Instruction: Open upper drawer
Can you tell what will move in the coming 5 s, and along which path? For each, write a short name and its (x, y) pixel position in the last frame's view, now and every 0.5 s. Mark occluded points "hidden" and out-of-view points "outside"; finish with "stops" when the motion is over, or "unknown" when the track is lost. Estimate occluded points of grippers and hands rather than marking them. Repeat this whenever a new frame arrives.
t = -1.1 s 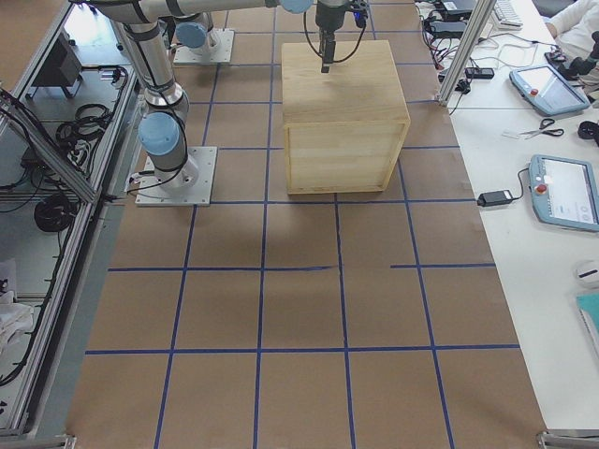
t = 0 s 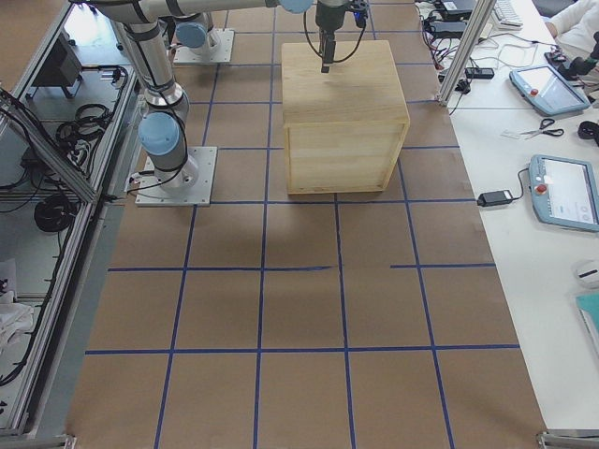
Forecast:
wooden upper drawer: hidden hidden hidden hidden hidden hidden (337, 79) (336, 67) (334, 53) stops

